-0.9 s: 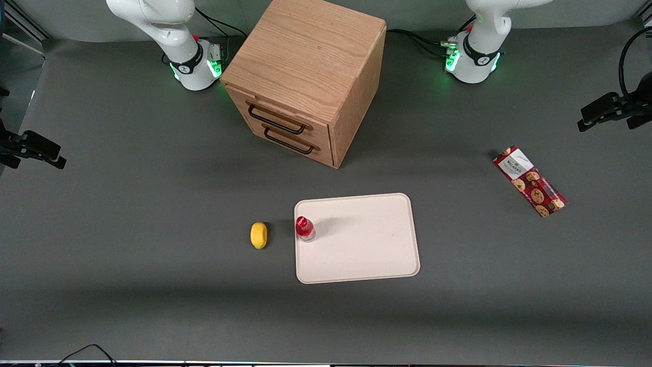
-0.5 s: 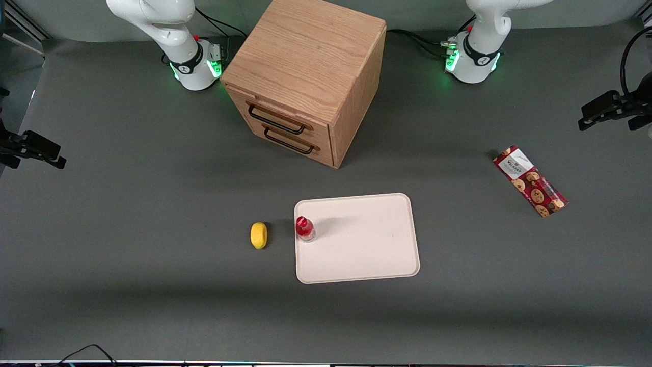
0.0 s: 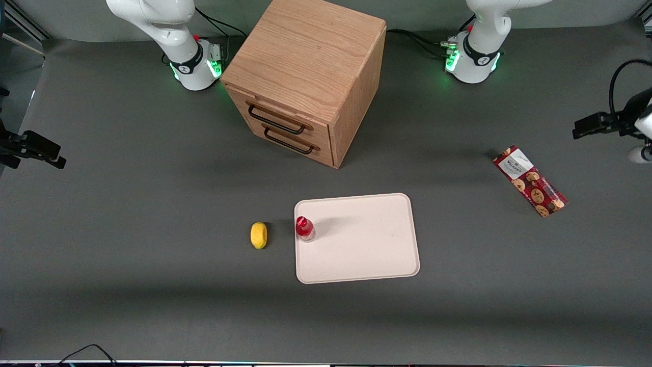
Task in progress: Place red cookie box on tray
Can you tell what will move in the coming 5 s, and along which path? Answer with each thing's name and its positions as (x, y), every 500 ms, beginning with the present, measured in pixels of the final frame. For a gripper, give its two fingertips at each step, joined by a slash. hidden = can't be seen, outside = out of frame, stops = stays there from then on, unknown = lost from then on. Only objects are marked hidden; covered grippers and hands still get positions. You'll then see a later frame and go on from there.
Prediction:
red cookie box: (530, 181) (530, 181) (530, 181) (530, 181) (527, 183) (506, 192) (468, 208) (429, 224) (407, 233) stops
gripper: (575, 135)/(618, 132) (562, 167)/(593, 156) (538, 181)/(561, 168) (527, 187)/(545, 175) (529, 183)/(531, 182) (520, 201)/(522, 200) (482, 222)/(484, 221) (427, 237)/(429, 236) (405, 233)/(407, 233) (400, 237)/(403, 236) (392, 241)/(416, 238)

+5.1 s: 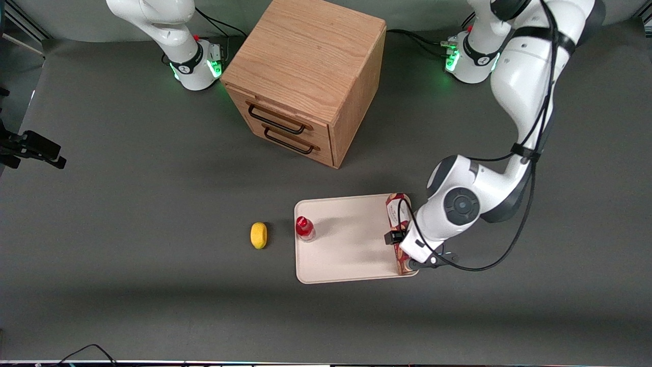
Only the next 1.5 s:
gripper: (392, 242)/(419, 238) (433, 223)/(467, 216) (535, 174)/(578, 171) (550, 137)/(596, 133)

